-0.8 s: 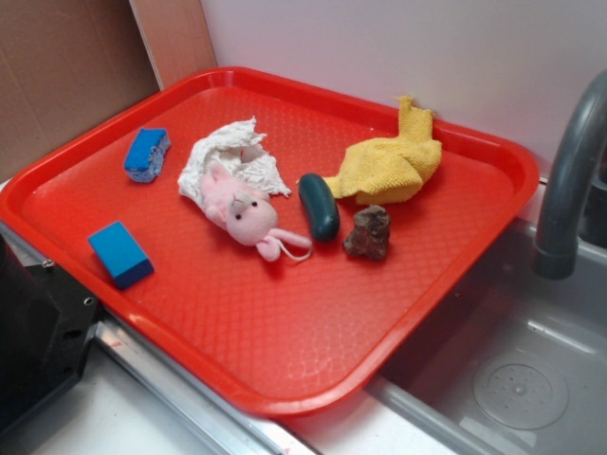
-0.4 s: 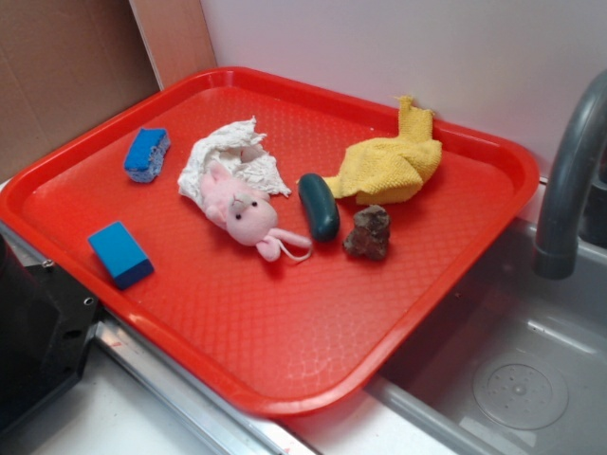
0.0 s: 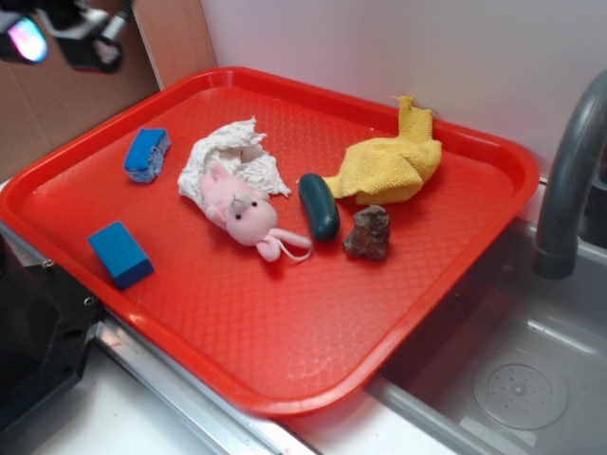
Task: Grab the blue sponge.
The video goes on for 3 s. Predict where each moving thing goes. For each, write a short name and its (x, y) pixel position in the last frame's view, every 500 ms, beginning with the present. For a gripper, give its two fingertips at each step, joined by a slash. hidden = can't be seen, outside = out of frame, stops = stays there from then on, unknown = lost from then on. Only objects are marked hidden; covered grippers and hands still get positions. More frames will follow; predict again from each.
blue sponge: (147, 155) (147, 155) (147, 155) (147, 155) (147, 155) (139, 157) (134, 159)
robot's right gripper: (27, 59)/(88, 68) (138, 103)/(197, 93) (154, 121)/(213, 117) (151, 95)/(213, 91) (146, 119)/(207, 115) (125, 136)/(186, 132) (115, 179)/(155, 178)

